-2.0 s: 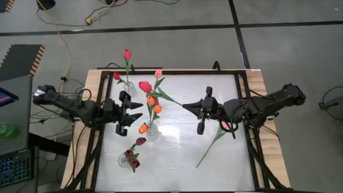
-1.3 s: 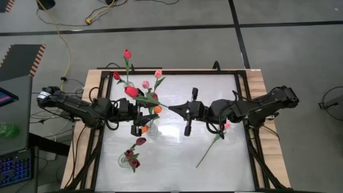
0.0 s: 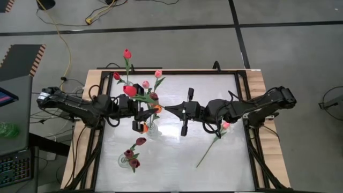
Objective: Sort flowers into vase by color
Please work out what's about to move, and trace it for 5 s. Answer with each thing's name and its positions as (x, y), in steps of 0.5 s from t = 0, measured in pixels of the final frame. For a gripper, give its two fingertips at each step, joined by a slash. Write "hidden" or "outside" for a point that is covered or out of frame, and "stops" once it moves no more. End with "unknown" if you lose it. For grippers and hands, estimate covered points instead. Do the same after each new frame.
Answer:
red tulip: (144, 98) (144, 97) (144, 98) (131, 90) (100, 72) (76, 57) (85, 59) (93, 64) (98, 65) (104, 65) (110, 64)
robot's left gripper: (158, 99)/(158, 108) (158, 99)/(159, 103) (158, 102)/(158, 102) (148, 94)/(148, 94) (116, 72)/(116, 72) (94, 57)/(94, 57) (97, 61)/(97, 61) (102, 67)/(102, 67) (105, 70)/(105, 70) (111, 70)/(111, 70) (114, 68)/(114, 68)
robot's right gripper: (165, 108)/(165, 107) (165, 108)/(165, 107) (165, 108)/(165, 107) (173, 105)/(175, 99) (181, 104)/(183, 97) (181, 104)/(183, 97) (189, 94)/(191, 89) (193, 86)/(195, 81) stops

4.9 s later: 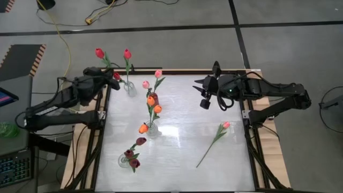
red tulip: (108, 64) (114, 63) (114, 62) (117, 64) (124, 70) stops
robot's left gripper: (113, 68)/(113, 68) (118, 65)/(118, 65) (117, 65)/(117, 65) (119, 67)/(119, 67) (117, 69)/(120, 70) (114, 78)/(117, 80) (119, 87)/(121, 90) (119, 88)/(121, 91) (118, 90)/(120, 93) stops
robot's right gripper: (193, 86)/(194, 81) (193, 86)/(194, 81) (193, 86)/(194, 81) (193, 86)/(194, 81) (193, 86)/(195, 81) (194, 89)/(196, 85) (204, 108)/(207, 105) (209, 129)/(213, 127) (213, 134)/(217, 133) (215, 138)/(219, 137) (220, 130)/(225, 129)

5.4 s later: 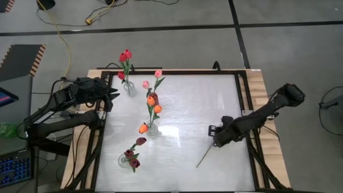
pink tulip: (216, 139) (216, 139) (216, 138) (217, 138) (212, 130) (197, 109) (183, 85) (181, 80) (167, 76) (162, 79) (160, 81)
robot's right gripper: (219, 133)/(223, 134) (219, 132)/(223, 133) (218, 131)/(222, 132) (219, 132)/(220, 132) (214, 124)/(215, 124) (196, 104)/(196, 104) (182, 82)/(183, 81) (180, 76)/(180, 76) (167, 72)/(167, 72) (162, 74)/(162, 74) (159, 76)/(160, 76)

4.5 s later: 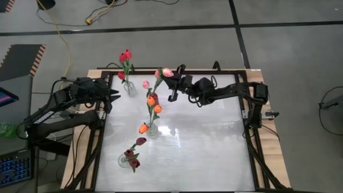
pink tulip: (162, 79) (160, 81) (159, 82) (159, 85) (160, 89) stops
robot's left gripper: (119, 92)/(121, 96) (119, 92)/(121, 96) (119, 92)/(121, 96) (119, 92)/(121, 96) (119, 92)/(121, 96) (120, 91)/(122, 94) (131, 93)/(132, 96) (137, 98)/(137, 98) stops
robot's right gripper: (162, 74)/(162, 74) (159, 76)/(160, 76) (158, 78)/(159, 77) (154, 83)/(156, 78) (164, 87)/(166, 80) (183, 83)/(185, 76) (202, 81)/(202, 79) (208, 92)/(208, 91) (210, 95)/(210, 94) (213, 98)/(213, 98) (213, 101)/(214, 101)

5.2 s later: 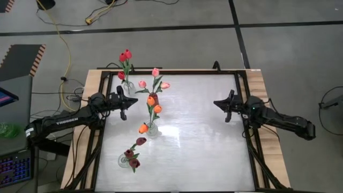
robot's left gripper: (138, 100)/(138, 100) (138, 101)/(138, 101) (134, 101)/(134, 101) (135, 100)/(135, 100) (134, 99)/(134, 99) stops

